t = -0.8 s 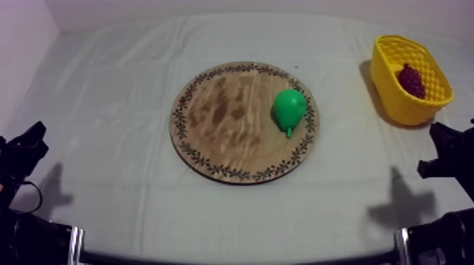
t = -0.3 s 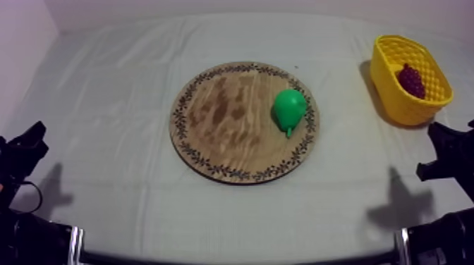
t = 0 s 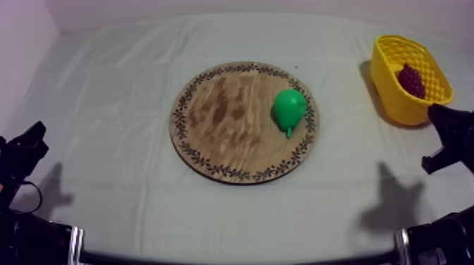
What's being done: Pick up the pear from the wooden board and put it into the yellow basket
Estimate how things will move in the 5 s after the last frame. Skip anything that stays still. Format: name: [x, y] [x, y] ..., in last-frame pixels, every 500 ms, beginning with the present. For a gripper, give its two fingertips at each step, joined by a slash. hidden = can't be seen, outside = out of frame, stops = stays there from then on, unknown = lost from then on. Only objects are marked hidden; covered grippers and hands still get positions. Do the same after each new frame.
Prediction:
green toy pear: [290, 110] [290, 110] [290, 110] [290, 110] [290, 110] [290, 110] [290, 110] [290, 110] [306, 90] [352, 68] [404, 48]
robot's right gripper: [433, 115]/[434, 114] [409, 53]/[410, 53] [337, 26]/[337, 26] [304, 38]/[304, 37] [300, 59]/[305, 57] [278, 76]/[328, 60] [273, 108]/[318, 92] [271, 114]/[313, 100] [285, 100]/[315, 90] [348, 20]/[378, 12] [405, 19]/[431, 13]

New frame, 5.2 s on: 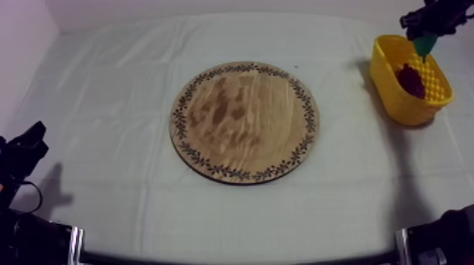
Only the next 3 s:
green toy pear: [424, 40] [416, 79] [403, 92] stops
robot's right gripper: [408, 35]/[435, 31] [401, 75]/[429, 72] [400, 67]/[438, 63] [425, 75]/[459, 72] [421, 123]/[441, 116] [432, 130]/[433, 130] [433, 130]/[434, 130]

